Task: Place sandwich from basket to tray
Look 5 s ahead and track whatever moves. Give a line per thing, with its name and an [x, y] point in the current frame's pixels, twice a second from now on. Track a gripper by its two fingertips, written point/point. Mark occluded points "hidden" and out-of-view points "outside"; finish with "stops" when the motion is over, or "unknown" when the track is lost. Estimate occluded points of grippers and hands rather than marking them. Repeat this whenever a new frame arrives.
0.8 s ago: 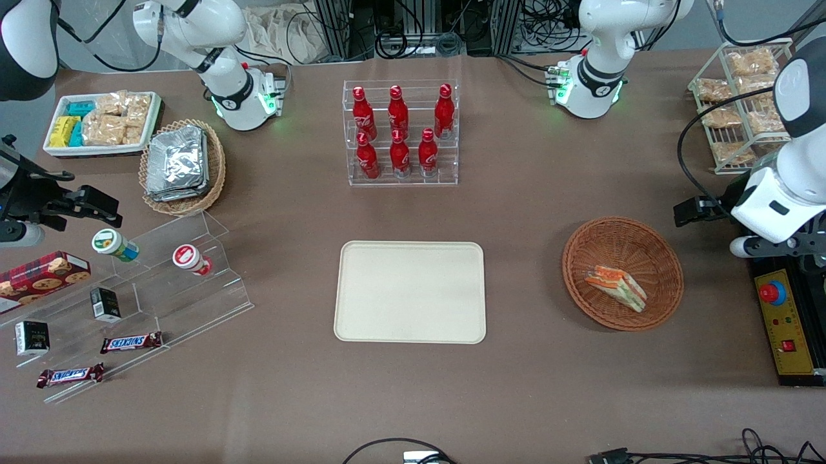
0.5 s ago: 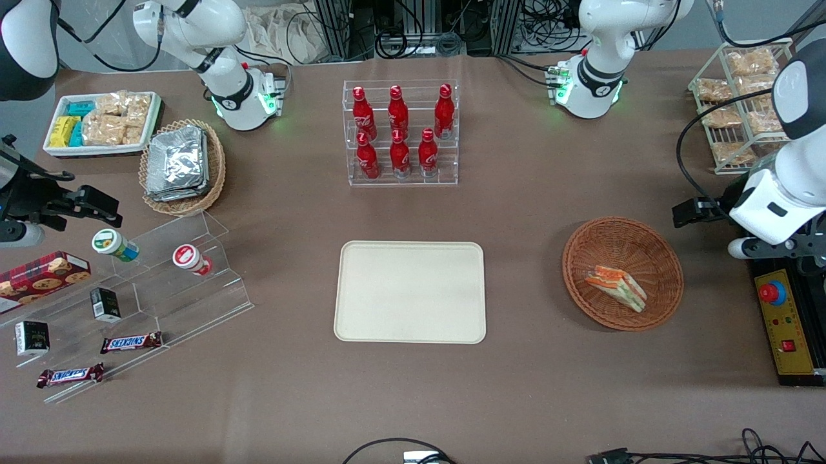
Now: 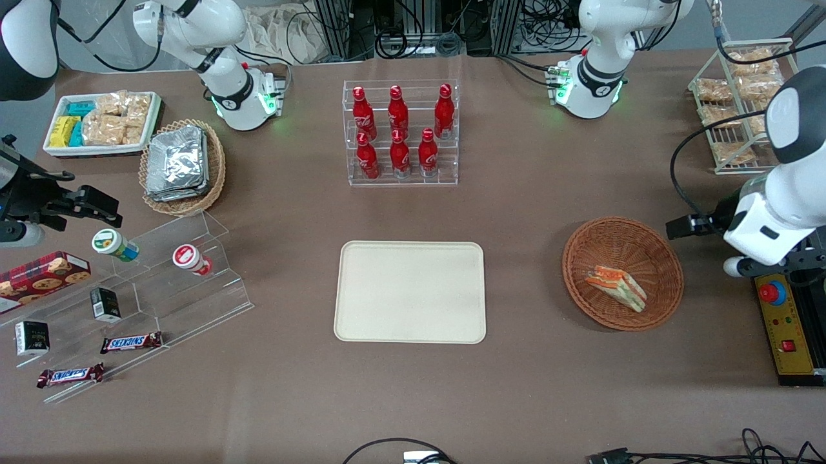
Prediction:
wrapped triangular sandwich: [617, 286] [617, 286] [617, 286] [617, 286] [617, 286] [630, 296] [556, 287] hidden hidden hidden hidden
gripper: [671, 235]/[718, 227] [644, 277]/[671, 250] [627, 297]/[640, 265] [618, 300]/[628, 267] [617, 296]/[625, 273] [638, 301]/[640, 292] [568, 290]/[575, 286] [469, 267]/[475, 266] [460, 274]/[469, 273] [461, 270]/[497, 264] [526, 221]/[568, 213]

